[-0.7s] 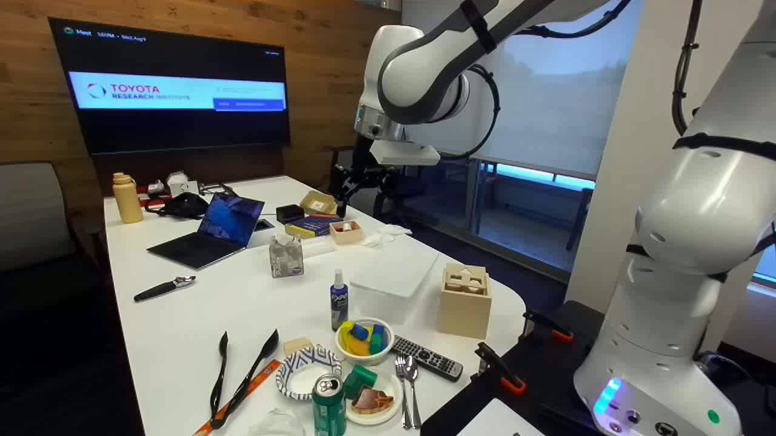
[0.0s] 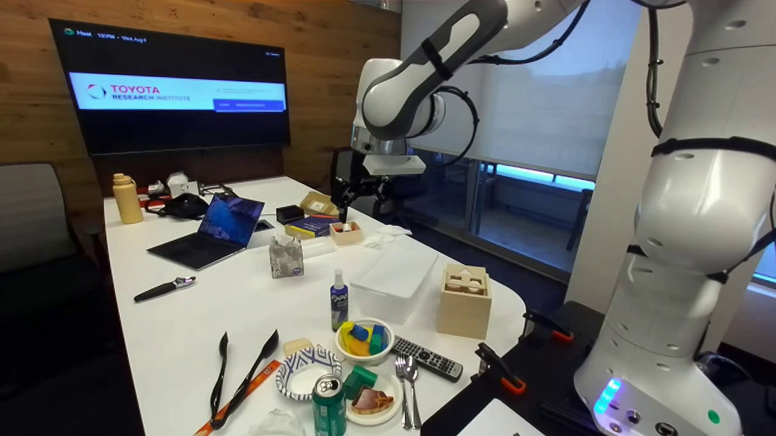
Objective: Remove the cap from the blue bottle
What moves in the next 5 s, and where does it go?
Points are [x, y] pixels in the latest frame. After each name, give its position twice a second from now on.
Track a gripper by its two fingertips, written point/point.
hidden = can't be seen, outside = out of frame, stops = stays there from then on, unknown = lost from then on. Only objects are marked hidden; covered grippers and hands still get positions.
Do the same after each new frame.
clear plastic bottle cap: [338, 276] [338, 276] [338, 276] [338, 276] [338, 276] [338, 276] [338, 276] [338, 270] [331, 274] [321, 280] [316, 292]
gripper: [373, 216]/[343, 221] [359, 246]/[333, 249] [352, 265]/[325, 269] [350, 273]/[322, 279] [350, 271]/[322, 278] [350, 272]/[325, 279] [342, 276]/[333, 278] [343, 272]/[335, 274] [338, 259]/[330, 261] [325, 267]/[317, 270] [319, 300]/[312, 303]

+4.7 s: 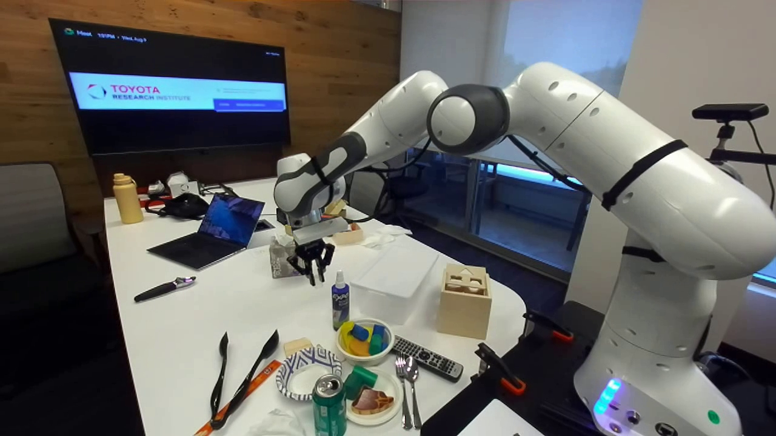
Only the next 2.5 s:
clear plastic bottle cap: [318, 282] [316, 297] [313, 312] [312, 325] stops
gripper: [321, 280]/[314, 283] [319, 306]/[312, 309] [320, 317]/[313, 321] [318, 308]/[300, 319] [304, 271]/[277, 282] [309, 243]/[279, 249]

